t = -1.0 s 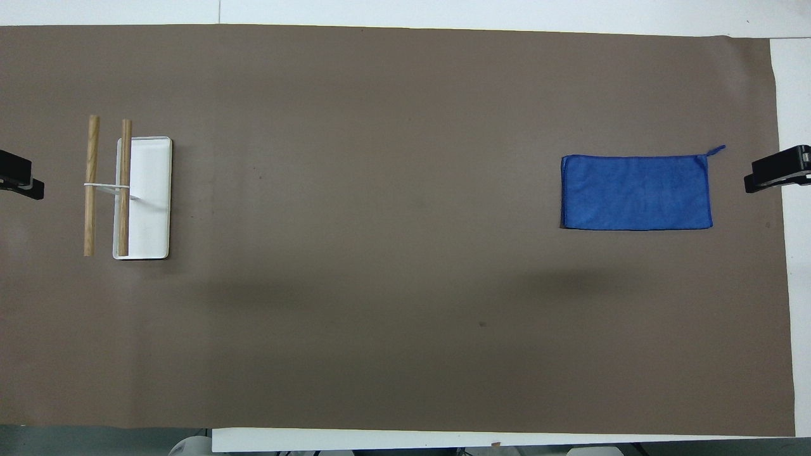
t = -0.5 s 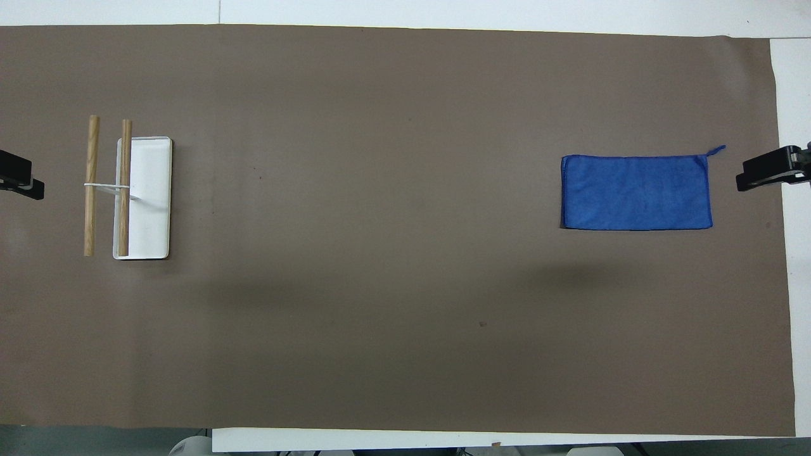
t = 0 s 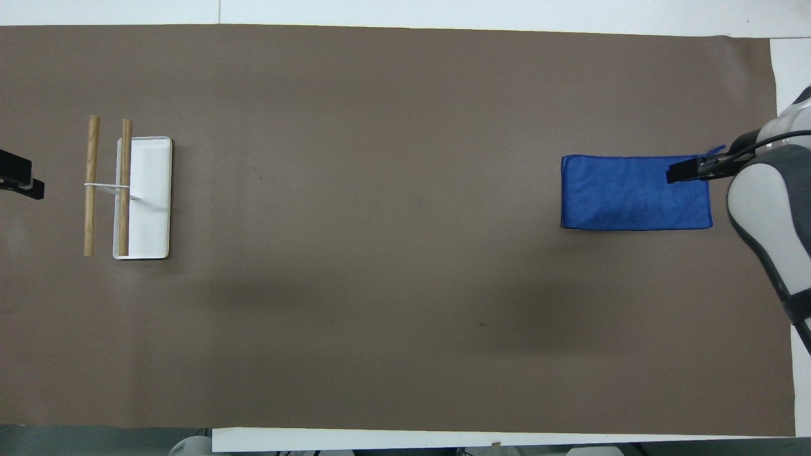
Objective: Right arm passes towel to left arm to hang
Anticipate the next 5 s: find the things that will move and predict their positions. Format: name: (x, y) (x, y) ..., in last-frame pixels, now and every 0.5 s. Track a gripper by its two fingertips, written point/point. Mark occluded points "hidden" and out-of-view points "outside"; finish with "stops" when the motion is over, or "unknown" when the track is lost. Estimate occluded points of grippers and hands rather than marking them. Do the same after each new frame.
blue towel: (636, 193) (636, 193) (636, 193) (635, 191) (620, 197) (550, 211) (406, 202) (307, 186) (278, 187) stops
robot's left gripper: (33, 191)/outside (33, 191)/outside (33, 191)/outside (33, 191)/outside (33, 191)/outside (33, 191)/outside (60, 183)/outside (167, 173)/(130, 227) (211, 159)/(207, 224) (237, 157)/(244, 219) (253, 172)/(258, 198)
robot's right gripper: (723, 171)/(672, 177) (690, 179)/(648, 189) (678, 186)/(639, 196) (659, 189)/(651, 191) (660, 189)/(657, 190) (566, 196)/(563, 195) (422, 178)/(420, 175) (327, 165)/(326, 161) (303, 166)/(303, 161) stops

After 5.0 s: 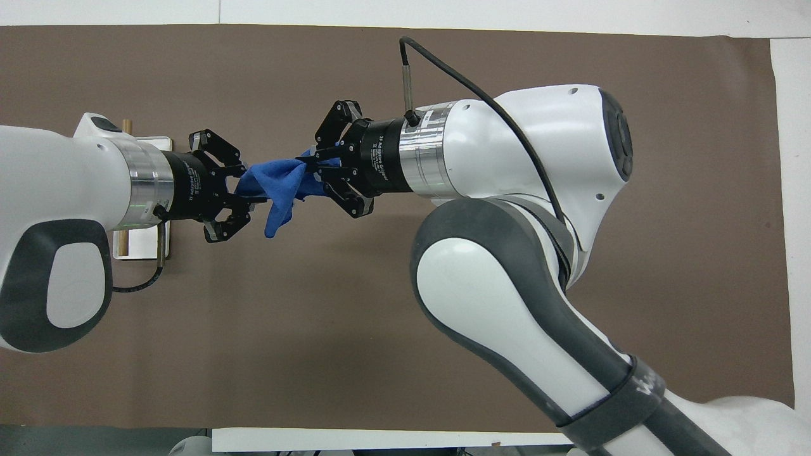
blue towel: (281, 187) (282, 187) (276, 189) (238, 197) (183, 198) (136, 178) (102, 166) (93, 168) (101, 173) (118, 175) (123, 176)
robot's left gripper: (253, 172)/(258, 199) (255, 184)/(256, 186) (254, 184)/(255, 185) (221, 181)/(221, 183) (153, 182)/(153, 184) (90, 165)/(90, 167) (37, 132)/(36, 134) (13, 139)/(12, 141) (28, 163)/(27, 166) (38, 176)/(34, 188) (6, 140)/outside
robot's right gripper: (302, 167)/(301, 162) (302, 167)/(301, 163) (311, 184)/(304, 144) (391, 199)/(349, 154) (534, 167)/(476, 156) (752, 151)/(685, 152) (793, 169)/(724, 171) (790, 174)/(721, 176) stops

